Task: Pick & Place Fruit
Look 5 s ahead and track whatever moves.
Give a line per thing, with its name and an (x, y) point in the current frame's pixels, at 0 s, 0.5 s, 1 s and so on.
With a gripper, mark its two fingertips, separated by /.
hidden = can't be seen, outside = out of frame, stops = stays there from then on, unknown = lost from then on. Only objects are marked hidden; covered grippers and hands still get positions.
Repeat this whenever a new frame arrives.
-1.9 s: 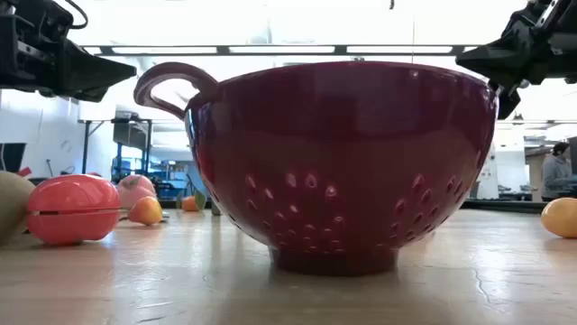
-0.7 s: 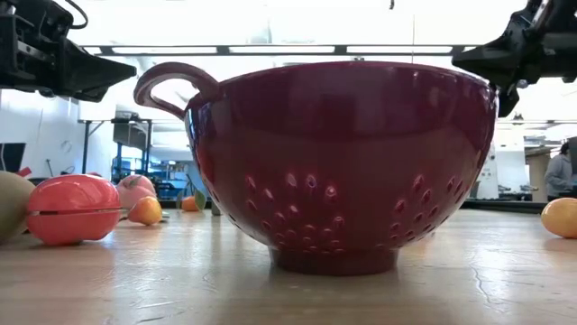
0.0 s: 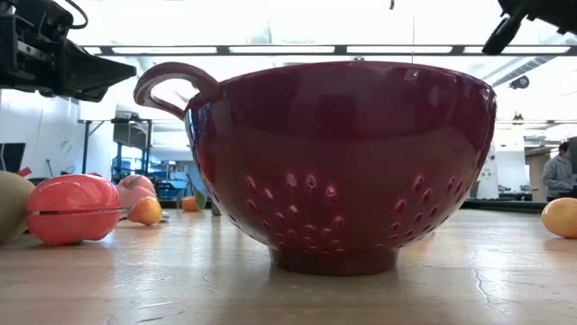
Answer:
maroon colander: (340, 162) (340, 162) (340, 162) (340, 162) (340, 162) (340, 162) (340, 162) (340, 162) (340, 162) (342, 162) (388, 158)
robot's right gripper: outside outside outside (392, 7)/(379, 30) (394, 58)/(396, 76) (411, 83)/(416, 100) (362, 81)/(364, 99) (354, 130)/(353, 143) (356, 146)/(355, 154) (358, 161)/(358, 165) (362, 163)/(362, 163)

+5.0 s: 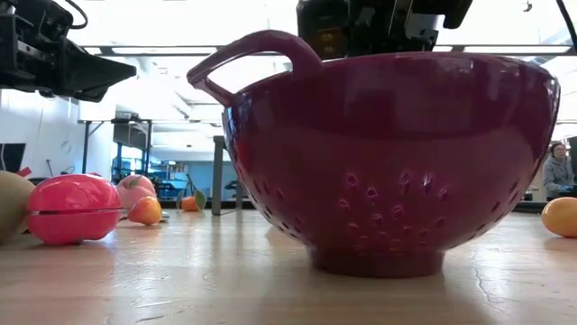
maroon colander: (388, 158) (389, 159) (371, 59) (310, 29) (315, 49) (327, 74) (337, 97) (339, 110) (342, 114) stops
robot's right gripper: (362, 163)/(362, 163) (363, 160)/(363, 161) (353, 101)/(353, 102) (325, 57)/(325, 57) (332, 63)/(332, 63) (348, 80)/(348, 80) (363, 111)/(363, 111) (362, 117)/(362, 117) (365, 118)/(365, 118) (367, 122)/(367, 122) (365, 121)/(369, 123)

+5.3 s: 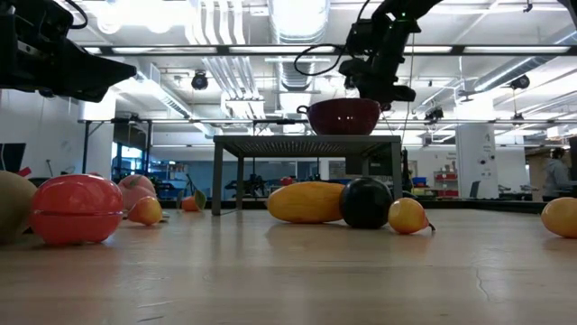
robot's right gripper: (361, 118)/(368, 121) (356, 90)/(363, 95) (350, 31)/(354, 35) outside outside (510, 1)/(507, 8) outside outside outside outside outside

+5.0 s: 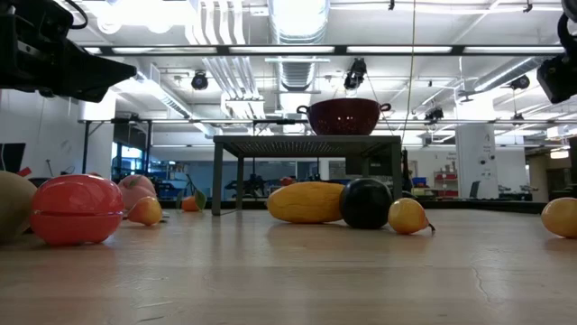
small orange fruit: hidden hidden hidden hidden hidden hidden hidden (468, 109) (359, 51) (347, 60) (337, 85)
robot's right gripper: outside outside outside outside outside outside outside (441, 96)/(439, 107) (353, 52)/(357, 60) (339, 61)/(345, 66) (327, 88)/(333, 92)

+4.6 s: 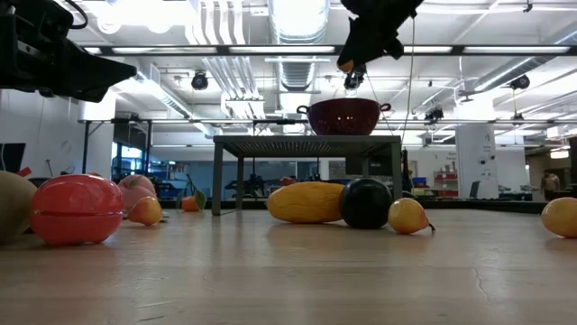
small orange fruit: (346, 64) (334, 90) hidden hidden hidden hidden hidden hidden hidden hidden hidden
robot's right gripper: (339, 65)/(345, 69) (328, 93)/(334, 96) (337, 108)/(343, 110) (336, 120)/(343, 122) (338, 122)/(345, 124) (337, 122)/(345, 124) (334, 114)/(344, 117) (335, 88)/(345, 92) (338, 67)/(344, 73) (356, 40)/(357, 50) (408, 11)/(402, 30)

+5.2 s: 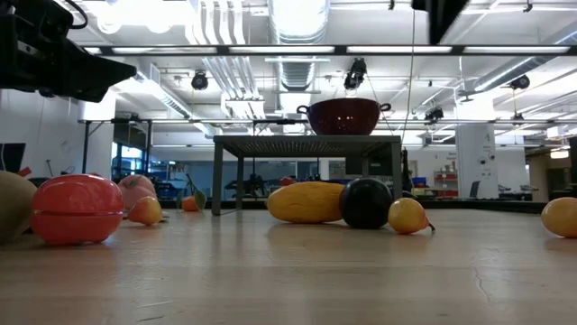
robot's right gripper: (449, 29)/(439, 46) (533, 76)/(517, 83) (574, 128)/(554, 130) outside outside/(574, 196) outside/(564, 219) outside/(562, 241) stops

